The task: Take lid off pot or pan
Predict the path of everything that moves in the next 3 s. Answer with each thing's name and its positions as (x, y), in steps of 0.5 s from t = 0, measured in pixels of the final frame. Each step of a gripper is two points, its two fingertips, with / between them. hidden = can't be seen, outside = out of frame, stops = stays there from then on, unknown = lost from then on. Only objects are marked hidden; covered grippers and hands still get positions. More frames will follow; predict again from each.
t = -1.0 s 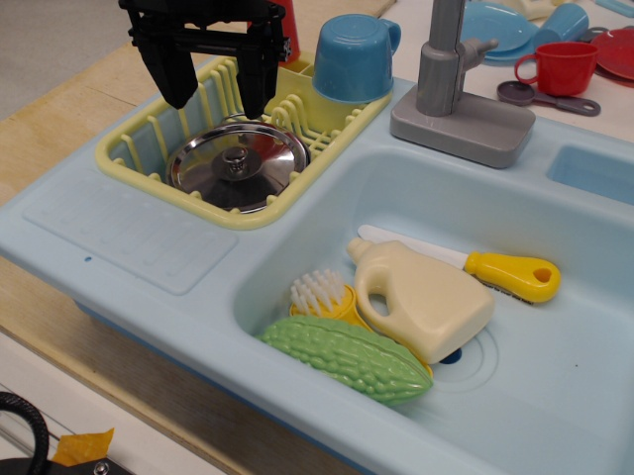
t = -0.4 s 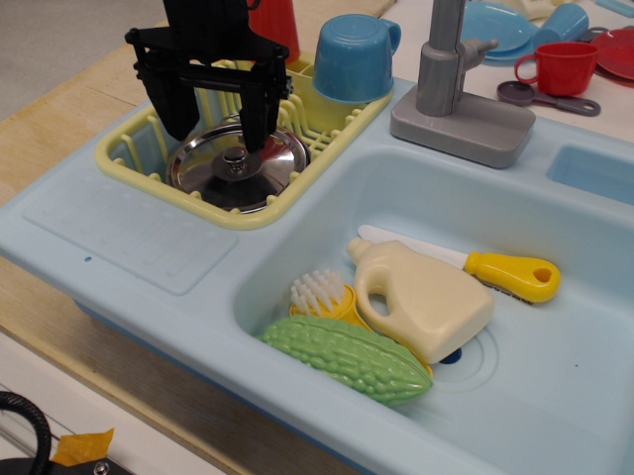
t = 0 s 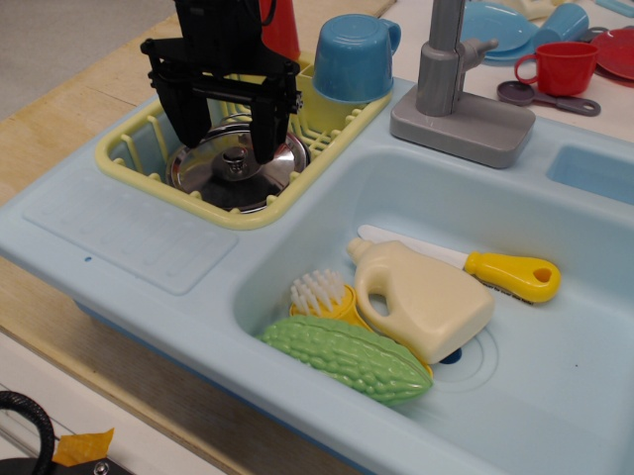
silver pot lid: (237, 168) (237, 168) (237, 168) (230, 156) (198, 137) (158, 180) (134, 207)
black gripper: (192, 146)/(263, 162) (201, 163)/(264, 176) (223, 175)/(244, 177) (215, 162)/(239, 165) (183, 143)/(213, 145) (142, 189)/(174, 189) (117, 216)/(151, 215)

